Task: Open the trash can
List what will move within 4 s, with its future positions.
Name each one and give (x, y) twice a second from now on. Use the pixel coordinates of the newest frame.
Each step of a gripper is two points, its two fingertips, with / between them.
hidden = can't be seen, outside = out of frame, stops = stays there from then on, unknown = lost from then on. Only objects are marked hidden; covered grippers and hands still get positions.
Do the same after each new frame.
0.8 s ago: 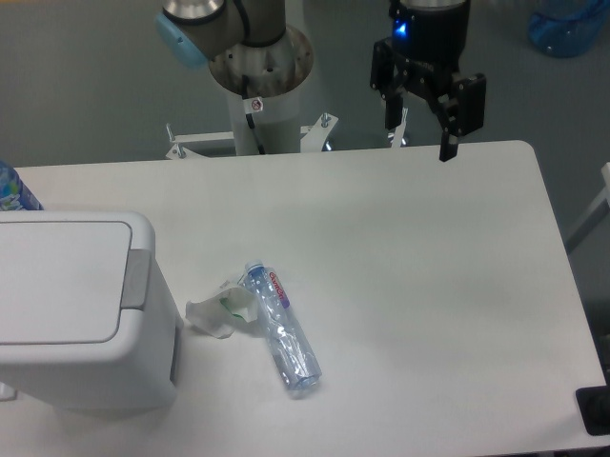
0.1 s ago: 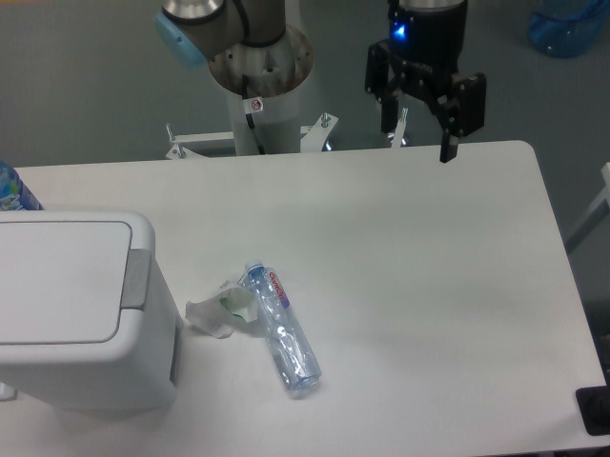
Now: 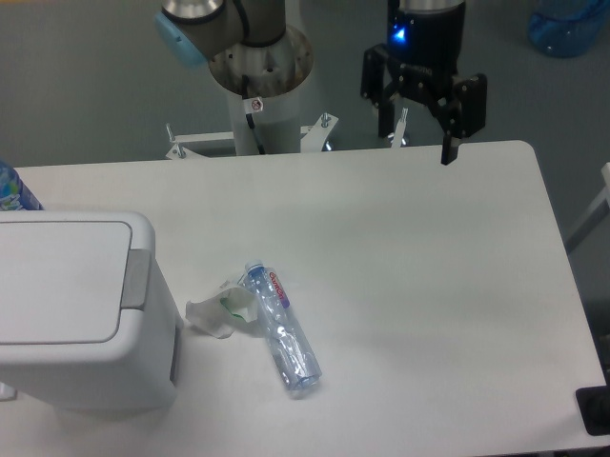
gripper: (449, 157)/(392, 132) (411, 201)/(340, 189) (314, 247)/(238, 240) (249, 283)/(171, 277) (239, 291)/(162, 284) (223, 301)/(147, 292) (222, 301)/(147, 292) (221, 304)/(146, 295) (220, 303)/(141, 293)

